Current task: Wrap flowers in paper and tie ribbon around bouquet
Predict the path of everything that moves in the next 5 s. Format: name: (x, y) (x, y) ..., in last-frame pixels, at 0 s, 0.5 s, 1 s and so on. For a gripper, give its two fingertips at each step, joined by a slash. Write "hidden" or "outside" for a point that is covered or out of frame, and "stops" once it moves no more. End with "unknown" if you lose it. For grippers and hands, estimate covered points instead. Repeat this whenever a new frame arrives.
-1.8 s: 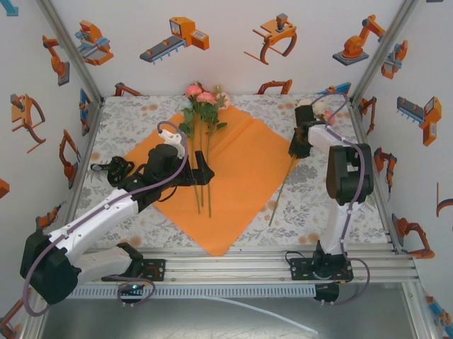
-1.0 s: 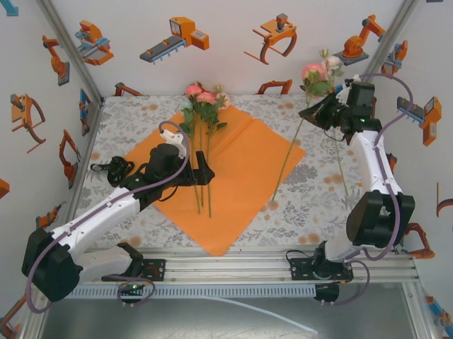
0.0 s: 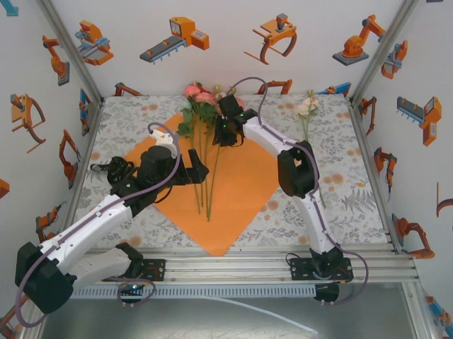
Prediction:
white flower: (309, 139) (309, 139) (309, 139) (309, 139) (312, 138) (272, 117) (235, 126) (226, 129) stops
robot's left gripper: (177, 159)/(201, 158) (193, 161)/(214, 165) (209, 163)/(227, 174) (207, 163)/(225, 173) (198, 160)/(219, 169) (155, 161)/(180, 155) (153, 167)/(177, 158) (155, 169)/(179, 160) (163, 176)/(178, 170) (149, 215)/(164, 205) (165, 211)/(170, 206)
robot's right gripper: (217, 134)/(224, 135) (297, 114)/(309, 119) (310, 145)/(319, 147) (312, 148)/(318, 149) (315, 147)/(315, 147) (272, 124)/(272, 124) (226, 137)/(226, 137) (225, 135)/(234, 136) (261, 157)/(268, 159) (273, 155)/(279, 158) (274, 145)/(283, 150)

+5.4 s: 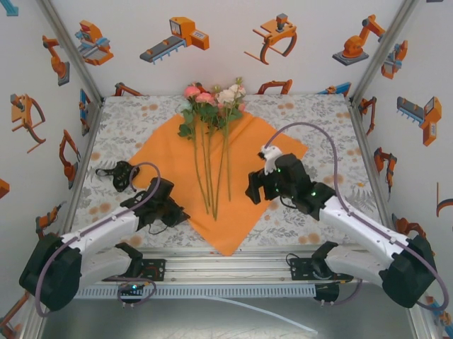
pale blue flower: (193, 147) (194, 147) (194, 147) (195, 150) (196, 155) (198, 153) (199, 150) (197, 149) (199, 162) (195, 160) (193, 156)
pink rose: (200, 133) (200, 133) (200, 133) (201, 136) (203, 141) (205, 138) (205, 135) (203, 134) (206, 144) (204, 143) (203, 140)
pink rose with bud: (210, 137) (210, 137) (210, 137) (210, 140) (212, 144) (214, 142) (214, 138) (213, 137) (216, 148) (213, 146) (212, 144)
long-stemmed pink rose: (224, 142) (224, 142) (224, 141) (225, 144) (227, 148) (229, 145) (229, 142) (229, 141) (230, 151) (227, 151) (226, 150)
white flower: (228, 129) (228, 128) (228, 127) (229, 130) (231, 134) (232, 131) (233, 127) (232, 127) (234, 137) stops
black ribbon: (121, 174) (122, 175) (123, 176) (122, 179) (123, 185) (127, 187) (130, 185) (128, 183) (127, 195) (122, 194) (120, 191)
robot's left gripper: (177, 209)/(177, 209) (184, 197)/(184, 197) (183, 197)/(183, 197) (169, 177)/(187, 171) (199, 192)/(216, 207) (213, 204)/(227, 219) (216, 206)/(217, 206) (214, 196)/(214, 196) (219, 219)/(219, 219) (205, 204)/(205, 204) (198, 198)/(200, 199)
robot's right gripper: (247, 182)/(263, 175) (239, 231)/(244, 209) (233, 233)/(234, 215) (235, 227)/(235, 227) (236, 196)/(236, 196) (237, 182)/(237, 182) (242, 183)/(250, 177) (244, 188)/(245, 187) (242, 215)/(242, 215) (245, 198)/(245, 198) (240, 191)/(250, 186)

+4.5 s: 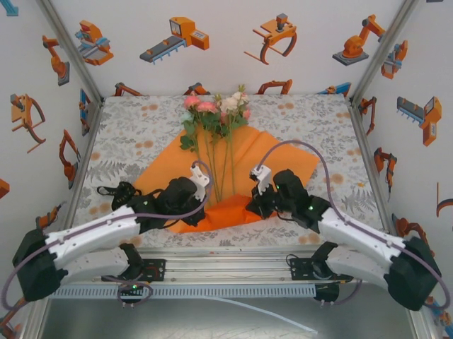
orange wrapping paper: (224, 177) (222, 176) (219, 174) (214, 173) (214, 174) (214, 174) (214, 173) (216, 172) (217, 172) (218, 170) (225, 170)
pale blue flower: (195, 160) (193, 156) (190, 153) (188, 149) (187, 149) (187, 148) (187, 148) (189, 148) (189, 148) (190, 146) (195, 146)
pink rose: (204, 143) (203, 140) (202, 138) (199, 136) (199, 135) (199, 135) (199, 135) (201, 134) (201, 134) (202, 134) (206, 135)
black ribbon: (122, 194) (120, 191) (117, 186) (113, 177) (112, 177) (112, 177) (112, 177) (115, 178) (116, 178) (118, 177) (120, 177)
robot's left gripper: (205, 204)/(205, 204) (198, 198)/(200, 199) (189, 198)/(189, 198) (179, 196)/(179, 196) (178, 186)/(192, 189) (193, 202)/(207, 209) (198, 196)/(213, 204) (199, 189)/(214, 198) (198, 202)/(204, 205) (199, 196)/(207, 201) (177, 177)/(191, 178)
robot's right gripper: (245, 198)/(245, 198) (241, 191)/(251, 186) (238, 196)/(249, 189) (230, 202)/(241, 196) (231, 195)/(247, 188) (234, 195)/(245, 191) (224, 196)/(234, 191) (231, 207)/(240, 205) (234, 201)/(245, 197) (223, 200)/(234, 197) (244, 196)/(257, 195)

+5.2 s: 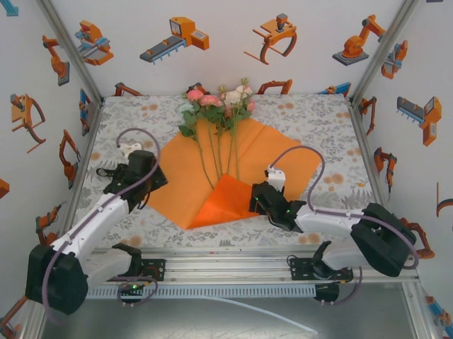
orange wrapping paper: (228, 171) (234, 178) (234, 179) (234, 177) (234, 171) (234, 169) (235, 169) (236, 168) (238, 167) (240, 166) (243, 166)
pale blue flower: (197, 147) (205, 155) (206, 156) (206, 155) (204, 149) stops
pink rose: (208, 136) (216, 144) (217, 145) (216, 144) (214, 138) stops
pink rose with bud: (217, 140) (226, 147) (226, 148) (226, 146) (224, 141) stops
long-stemmed pink rose: (231, 144) (241, 150) (242, 151) (241, 150) (238, 144) stops
white flower: (236, 131) (245, 136) (246, 137) (245, 136) (241, 130) stops
robot's left gripper: (143, 173)/(155, 168) (135, 179)/(144, 172) (135, 191)/(145, 184) (142, 201)/(152, 195) (122, 203)/(133, 192) (124, 193)/(132, 185) (130, 182)/(130, 182) (138, 154)/(138, 154) (152, 143)/(152, 143) (157, 140)/(157, 140) (169, 124)/(169, 124)
robot's right gripper: (257, 193)/(271, 194) (276, 196)/(290, 200) (248, 200)/(262, 198) (230, 191)/(243, 190) (223, 176)/(238, 176) (238, 169)/(254, 169) (237, 173)/(253, 173) (216, 189)/(231, 186) (210, 188)/(225, 183) (215, 201)/(223, 196) (209, 200)/(219, 193)

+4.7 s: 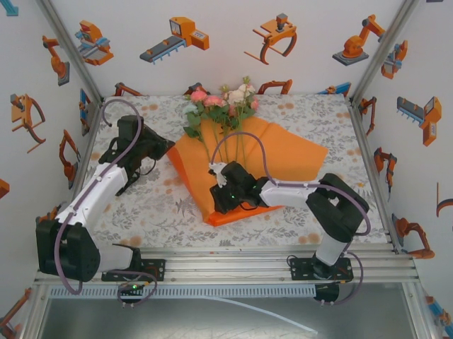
orange wrapping paper: (241, 166) (245, 165) (248, 165) (251, 164) stops
robot's left gripper: (161, 136)/(161, 136) (175, 127)/(175, 127) (194, 120)/(194, 120) (202, 128)/(206, 124) (185, 131)/(190, 128) (209, 154)/(213, 153) (206, 151)/(213, 148) (220, 151)/(227, 150) (226, 164)/(233, 163) (232, 171)/(239, 171) (246, 180)/(251, 180)
robot's right gripper: (213, 200)/(221, 195) (217, 192)/(230, 185) (212, 205)/(224, 202) (215, 201)/(215, 201) (223, 207)/(231, 207) (224, 199)/(233, 195) (225, 207)/(232, 203) (235, 194)/(243, 192) (257, 184)/(266, 184) (251, 173)/(261, 173) (260, 163)/(270, 164)

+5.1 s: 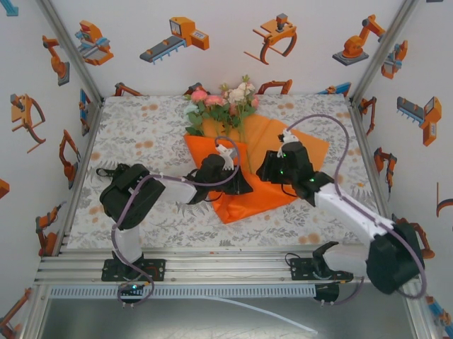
robot's left gripper: (246, 179)/(251, 179) (224, 149)/(227, 149) (221, 192)/(223, 192) (228, 192)/(229, 192) (235, 194)/(236, 194) (231, 188)/(233, 188) (212, 156)/(214, 155) (185, 127)/(188, 125) (190, 155)/(193, 154) (196, 140)/(198, 138) (177, 125)/(179, 123)
robot's right gripper: (262, 163)/(272, 164) (263, 181)/(271, 182) (240, 191)/(247, 192) (235, 185)/(241, 186) (248, 183)/(258, 186) (233, 203)/(233, 203) (233, 207)/(233, 207) (239, 206)/(239, 206) (218, 179)/(220, 179) (221, 196)/(223, 196) (224, 199)/(226, 200)

